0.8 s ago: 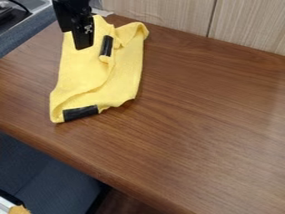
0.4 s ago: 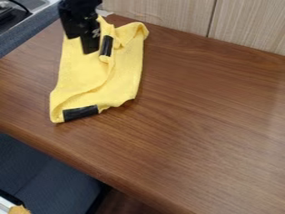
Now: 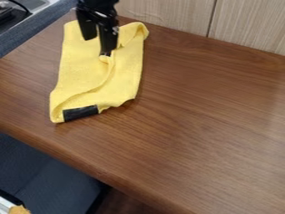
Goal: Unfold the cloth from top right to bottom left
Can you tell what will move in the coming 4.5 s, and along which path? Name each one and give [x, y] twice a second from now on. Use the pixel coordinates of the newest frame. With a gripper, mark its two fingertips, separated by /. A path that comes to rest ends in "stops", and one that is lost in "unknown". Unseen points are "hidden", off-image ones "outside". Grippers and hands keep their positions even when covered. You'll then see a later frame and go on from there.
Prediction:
yellow cloth with black tape: [99, 68] [99, 68] [99, 68] [98, 68] [94, 68] [85, 70] [76, 71] [72, 72] stops
black robot gripper: [90, 38]/[110, 50] [95, 49]/[111, 60] [97, 56]/[108, 63] [92, 52]/[98, 55] [74, 50]/[79, 52] [43, 57]/[46, 59] [12, 63]/[13, 65] [0, 72]/[1, 76] [0, 67]/[8, 80] [0, 55]/[17, 69]

